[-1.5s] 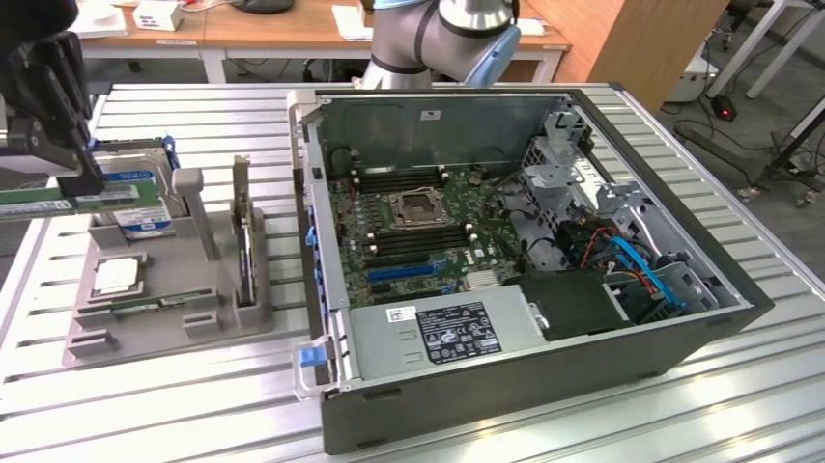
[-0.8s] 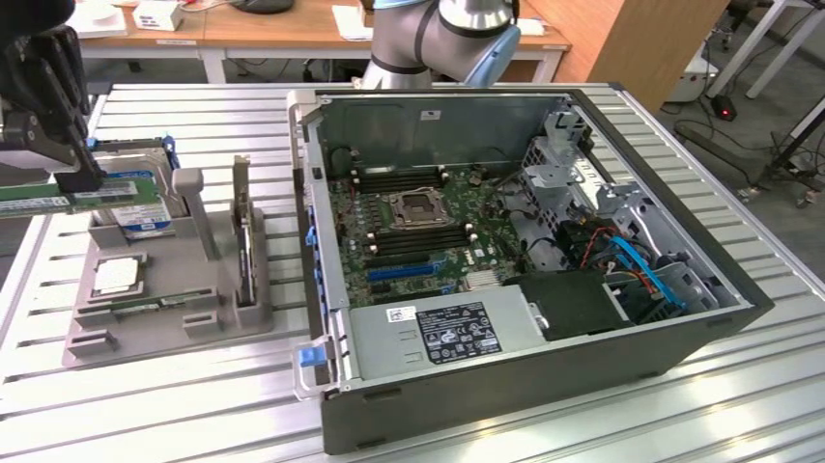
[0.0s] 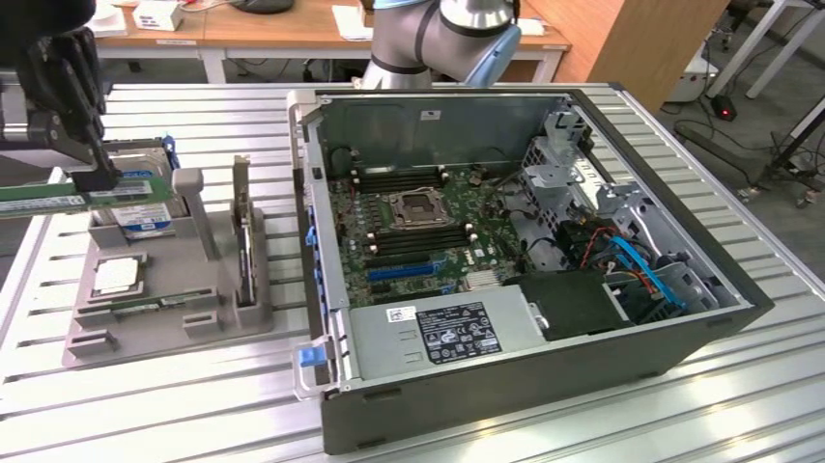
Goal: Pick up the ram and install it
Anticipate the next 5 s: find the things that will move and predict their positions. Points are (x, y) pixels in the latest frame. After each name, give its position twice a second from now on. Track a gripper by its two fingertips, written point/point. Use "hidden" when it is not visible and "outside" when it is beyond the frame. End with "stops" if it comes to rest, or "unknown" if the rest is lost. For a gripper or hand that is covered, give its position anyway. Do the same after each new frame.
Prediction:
green RAM stick: (67, 195) (76, 195) (84, 195) (92, 194) (98, 194) (102, 193) (107, 193) (113, 191) (120, 190) (125, 190) (132, 188)
gripper: (101, 187)/(101, 188) (114, 186)/(114, 187) (123, 186)/(123, 186) (129, 185)/(129, 186) (134, 185)/(134, 185) (140, 184)/(140, 185) (146, 184)/(146, 184) (152, 183)/(152, 183) (158, 181)/(158, 182) (164, 180)/(164, 180) (168, 179)/(168, 179)

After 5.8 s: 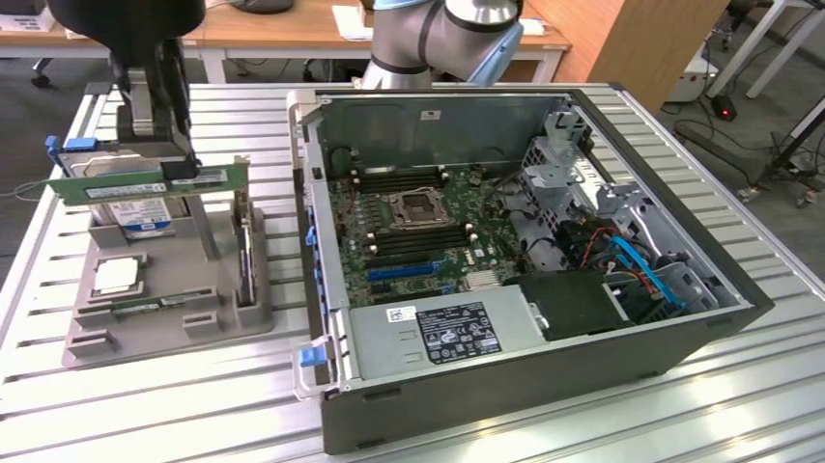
green RAM stick: (149, 184) (158, 182) (166, 180) (174, 179) (187, 176) (200, 175) (213, 174) (226, 171) (240, 170) (256, 169) (272, 167)
gripper: (183, 175)/(183, 176) (192, 173)/(192, 174) (199, 171)/(199, 172) (207, 169)/(207, 170) (219, 168)/(219, 168) (232, 166)/(232, 166) (244, 164)/(244, 165) (255, 163)/(255, 164) (268, 161)/(268, 162) (284, 160)/(284, 160) (300, 158)/(300, 158)

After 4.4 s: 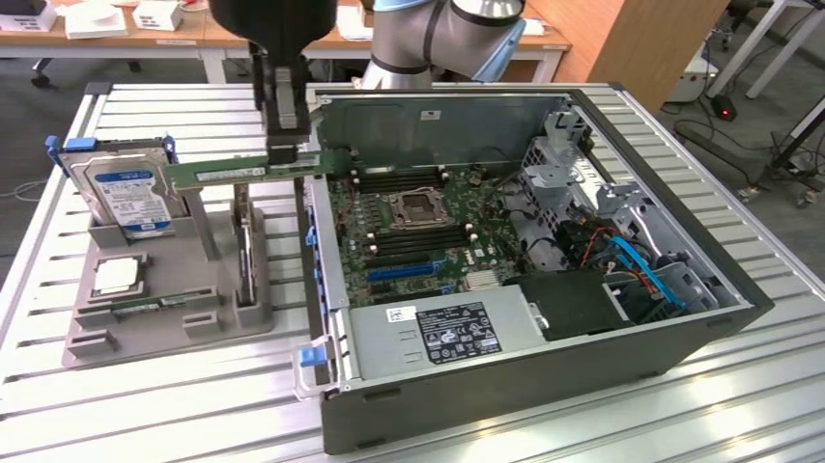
green RAM stick: (253, 170) (269, 168) (286, 166) (304, 164) (319, 163) (333, 162) (349, 160) (366, 159) (382, 159) (397, 158) (411, 158)
gripper: (281, 160)/(281, 160) (297, 158)/(297, 158) (313, 156)/(314, 157) (330, 155)/(331, 156) (347, 154)/(347, 154) (364, 153)/(364, 153) (381, 151)/(381, 152) (397, 150)/(398, 150) (413, 149)/(413, 149) (427, 148)/(427, 148) (442, 147)/(442, 147)

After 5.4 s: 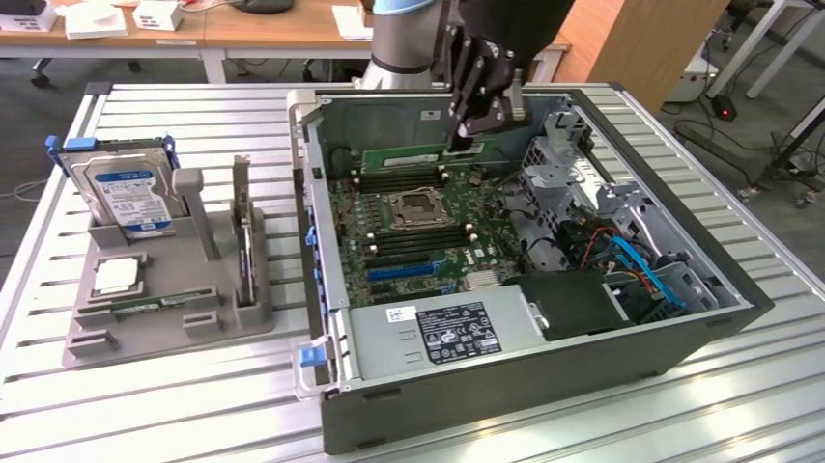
green RAM stick: (423, 157) (433, 156) (437, 155) (438, 154) (440, 154) (441, 154) stops
gripper: (453, 146)/(453, 147) (465, 145)/(465, 146) (467, 145)/(467, 146) (468, 145)/(468, 146) (471, 145)/(471, 145) (473, 145)/(474, 145) stops

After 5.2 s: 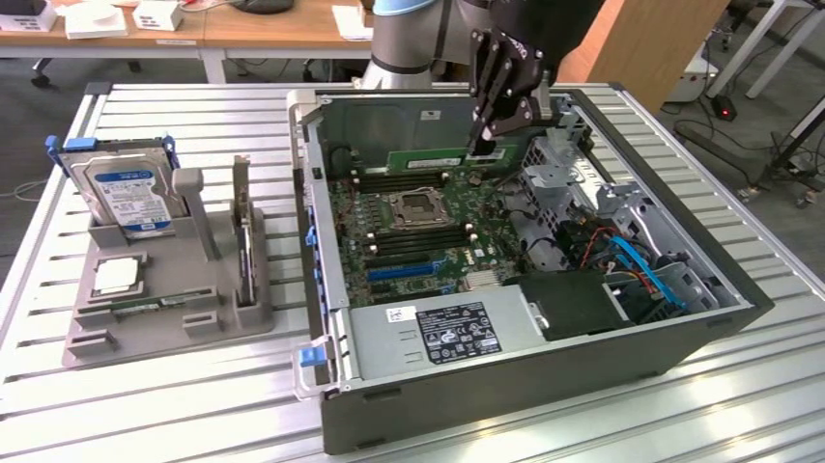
green RAM stick: (446, 158) (443, 153) (439, 147) (436, 139) (432, 131) (429, 123) (425, 117) (424, 119) (424, 123) (423, 129) (422, 131)
gripper: (476, 150)/(476, 151) (473, 147)/(474, 147) (469, 139)/(469, 139) (464, 130)/(464, 131) (459, 122)/(460, 123) (455, 114)/(455, 115) (451, 108)/(451, 108) (451, 108)/(451, 108) (450, 114)/(450, 114) (448, 120)/(448, 120) (448, 122)/(448, 122)

